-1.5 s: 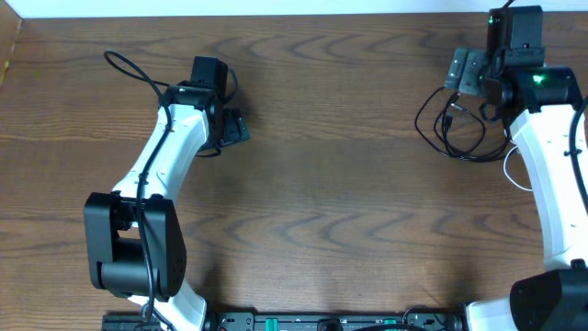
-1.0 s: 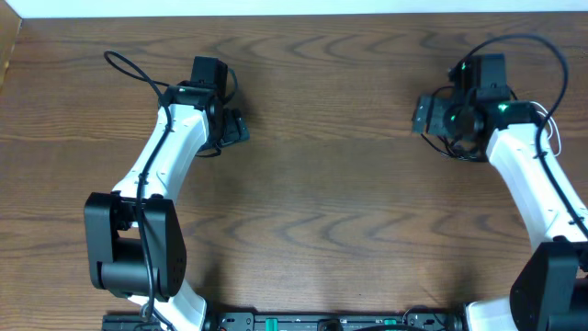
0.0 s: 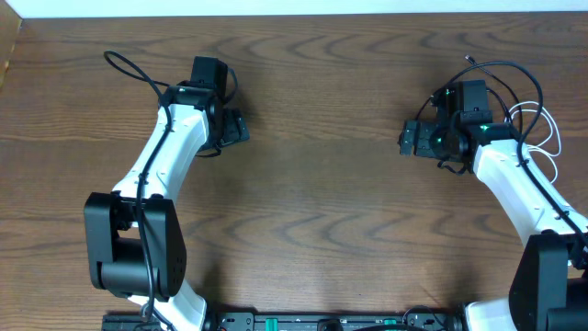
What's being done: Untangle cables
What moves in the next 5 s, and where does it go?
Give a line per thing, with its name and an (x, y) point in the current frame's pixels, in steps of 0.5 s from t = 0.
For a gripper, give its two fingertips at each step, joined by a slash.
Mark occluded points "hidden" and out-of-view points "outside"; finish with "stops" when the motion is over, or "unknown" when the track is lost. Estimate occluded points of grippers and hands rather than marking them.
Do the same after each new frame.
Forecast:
robot's left gripper: (194, 146)/(234, 134) (194, 146)/(234, 134) (188, 130)/(230, 116) (187, 152)/(228, 137) (190, 181)/(228, 163) (191, 181)/(228, 161) (191, 181)/(228, 161) (192, 177)/(228, 158) (191, 190)/(226, 171) (189, 209)/(224, 191) (187, 218)/(221, 199)

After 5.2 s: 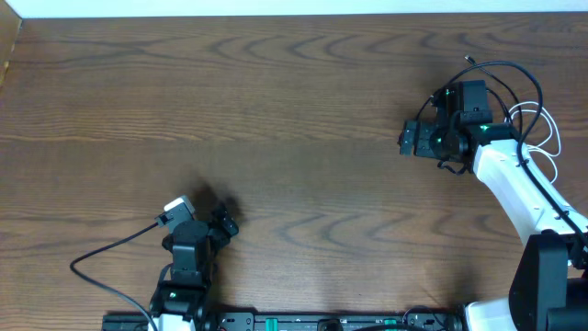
robot's left gripper: (186, 224)/(221, 205) (188, 200)/(229, 194) (179, 188)/(225, 186) stops
robot's right gripper: (400, 139)/(442, 145) (400, 139)/(441, 145) (400, 139)/(441, 145) (400, 139)/(441, 145) (400, 139)/(441, 145) (400, 139)/(441, 145) (400, 139)/(441, 145) (411, 129)/(456, 135) (419, 180)/(464, 183) (417, 204)/(462, 209) (421, 206)/(467, 209)

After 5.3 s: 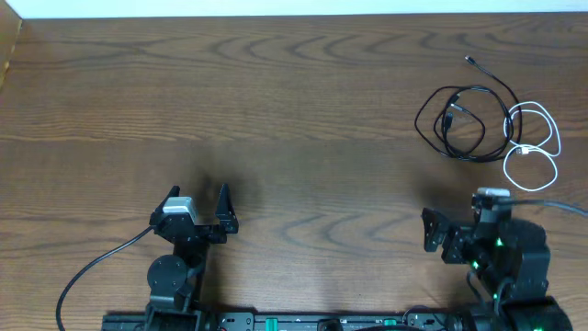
robot's right gripper: (425, 212)/(471, 213) (431, 218)/(478, 219) (426, 223)/(471, 224) (432, 201)/(478, 201) (439, 187)/(487, 184) (432, 185)/(479, 182) (439, 179)/(488, 173) (430, 187)/(476, 184) (430, 187)/(476, 184) (428, 188)/(476, 183) (432, 189)/(485, 181)

